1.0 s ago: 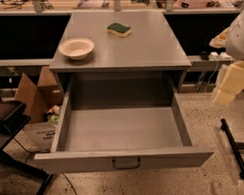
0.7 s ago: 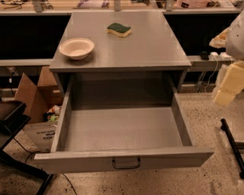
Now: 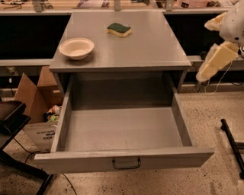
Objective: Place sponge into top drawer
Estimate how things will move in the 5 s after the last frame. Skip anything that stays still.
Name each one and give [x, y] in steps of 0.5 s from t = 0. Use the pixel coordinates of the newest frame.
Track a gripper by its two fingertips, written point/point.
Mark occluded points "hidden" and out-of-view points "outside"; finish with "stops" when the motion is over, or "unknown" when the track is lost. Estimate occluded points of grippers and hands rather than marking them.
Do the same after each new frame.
green and yellow sponge: [119, 30] [119, 30] [119, 30] [119, 30] [119, 30] [119, 30] [119, 30] [119, 30] [118, 30] [115, 30] [114, 30]
robot gripper: [199, 79]/[205, 26] [186, 63]/[200, 22] [172, 48]/[194, 18] [166, 48]/[187, 19] [151, 49]/[170, 24] [135, 44]/[155, 24] [124, 39]/[144, 23] [113, 36]/[134, 24] [107, 35]/[126, 24] [111, 33]/[121, 26] [112, 33]/[120, 27]

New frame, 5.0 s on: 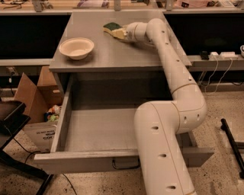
green and yellow sponge: [114, 30] [118, 31] [134, 30] [152, 46] [170, 62] [178, 76] [165, 86] [153, 97] [136, 109] stops
robot gripper: [112, 33]/[120, 27] [117, 33]/[124, 27] [135, 30]/[139, 26] [155, 45]/[157, 40] [175, 60]/[176, 55] [183, 74]/[184, 68] [169, 87]/[173, 79] [155, 99]/[161, 89] [138, 112]/[146, 102] [137, 112]/[146, 101] [136, 111]/[146, 101]

